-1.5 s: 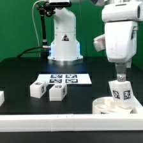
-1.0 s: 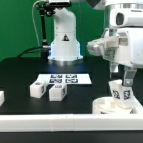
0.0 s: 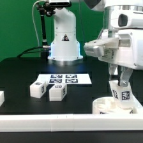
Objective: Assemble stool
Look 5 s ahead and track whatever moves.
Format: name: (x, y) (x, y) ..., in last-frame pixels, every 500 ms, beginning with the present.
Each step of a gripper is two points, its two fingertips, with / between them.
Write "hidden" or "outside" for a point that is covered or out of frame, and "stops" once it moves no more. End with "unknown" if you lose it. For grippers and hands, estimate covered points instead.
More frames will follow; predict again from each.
white tagged stool leg: (122, 95) (122, 96) (122, 96) (122, 96) (124, 96) (125, 96) (127, 95) (129, 94) stops
gripper: (122, 85)/(115, 82) (117, 85)/(117, 82) (114, 85)/(122, 82) (113, 84)/(124, 83) (114, 84)/(128, 84) (120, 83)/(134, 84) (124, 82)/(136, 84) (128, 81)/(138, 84) (127, 75)/outside (126, 72)/outside (124, 74)/outside

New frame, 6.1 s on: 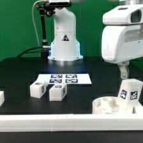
white tagged stool leg: (129, 94) (129, 94) (129, 94) (129, 94) (128, 94) (126, 93) (122, 93) (121, 93) (120, 93) stops
round white stool seat: (113, 108) (113, 108) (113, 108) (112, 108) (111, 107) (109, 106) (107, 104) (107, 103) (108, 103) stops
gripper: (128, 78)/outside (131, 80)/(137, 73) (136, 85)/(128, 77) (135, 88)/(122, 80) (131, 88)/(124, 84) (124, 88)/(122, 83) (120, 87)/(123, 83) (115, 87)/(124, 84) (113, 86)/(125, 84) (97, 74)/(119, 71) (81, 72)/(104, 68)

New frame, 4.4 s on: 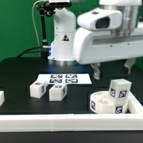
gripper: (102, 78)/(123, 75) (80, 71)/(103, 68) (79, 72)/(102, 68) (47, 74)/(71, 71) (49, 73)/(73, 72) (38, 76)/(61, 78) (39, 77)/(62, 79) (41, 80)/(63, 82) (43, 82)/(66, 82) (44, 82)/(67, 83) (46, 85)/(68, 85)

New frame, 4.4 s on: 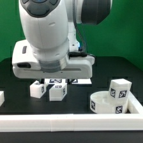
white tagged stool leg: (58, 91) (58, 91) (58, 91) (58, 91) (57, 91) (60, 83) (66, 74) (72, 70) (77, 69) (83, 69) (91, 72)
gripper: (44, 83)/(66, 83) (46, 84)/(68, 84) (45, 90)/(67, 90) (45, 94)/(67, 95) (51, 95)/(62, 95) (52, 89)/(64, 89) (63, 68)/(75, 69) (65, 72)/(77, 73) (72, 63)/(85, 63) (76, 65)/(89, 65) (84, 66)/(98, 66)

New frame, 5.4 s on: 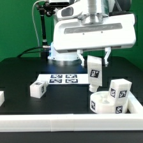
white tagged stool leg: (95, 73) (95, 74) (96, 75) (96, 76) (97, 79) (98, 81) (97, 83) (97, 84) (97, 84) (96, 84) (94, 85)
gripper: (88, 67)/(101, 66) (86, 68)/(99, 67) (87, 70)/(101, 69) (86, 72)/(99, 70) (90, 75)/(103, 74) (91, 76)/(103, 75) (90, 79)/(103, 77) (90, 79)/(102, 77) (89, 79)/(102, 78) (88, 80)/(103, 78) (83, 80)/(108, 78)

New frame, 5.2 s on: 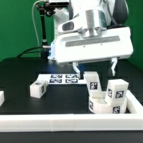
gripper: (83, 77)/(108, 75) (80, 67)/(106, 65) (81, 71)/(106, 68) (83, 72)/(107, 69) (82, 73)/(104, 69) (85, 74)/(98, 69) (93, 76)/(95, 71) (95, 81)/(94, 75) (94, 80)/(94, 77) (91, 80)/(96, 77) (92, 79)/(103, 77)

